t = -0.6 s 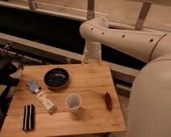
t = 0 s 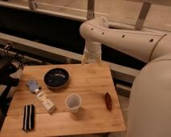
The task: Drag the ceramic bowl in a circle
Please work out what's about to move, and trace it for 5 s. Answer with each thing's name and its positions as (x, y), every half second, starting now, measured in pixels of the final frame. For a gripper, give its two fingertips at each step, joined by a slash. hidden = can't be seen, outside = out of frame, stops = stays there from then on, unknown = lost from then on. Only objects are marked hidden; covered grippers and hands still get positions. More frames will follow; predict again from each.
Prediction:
robot's right gripper: (83, 64)/(100, 65) (83, 64)/(100, 65) (83, 64)/(100, 65) (78, 63)/(101, 63) (76, 62)/(100, 61) (73, 62)/(96, 61) (71, 62)/(94, 60) (70, 62)/(93, 60) (64, 69)/(85, 68) (56, 68)/(78, 68) (58, 69)/(79, 69)

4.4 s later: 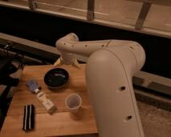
robot's right gripper: (57, 68)/(78, 68) (59, 69)/(80, 69) (57, 70)/(78, 69) (57, 71)/(78, 70) (57, 76)/(78, 74) (58, 81)/(78, 82) (62, 84)/(75, 84) (67, 84)/(71, 84) (68, 82)/(70, 82) (67, 81)/(69, 81) (67, 80)/(69, 80)

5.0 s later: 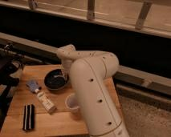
black ceramic bowl: (56, 80) (61, 79) (65, 79) (69, 79) (73, 78) (77, 78) (81, 77) (85, 77) (90, 77) (94, 76) (95, 75)
robot's right gripper: (67, 80)/(69, 80) (68, 79)/(69, 79) (69, 78)/(71, 78) (81, 73)/(83, 73) (89, 71)/(91, 71) (84, 74)/(86, 74) (82, 76)/(84, 77) (82, 75)/(84, 75) (97, 77)/(98, 77) (108, 80)/(110, 81) (106, 78)/(107, 79)

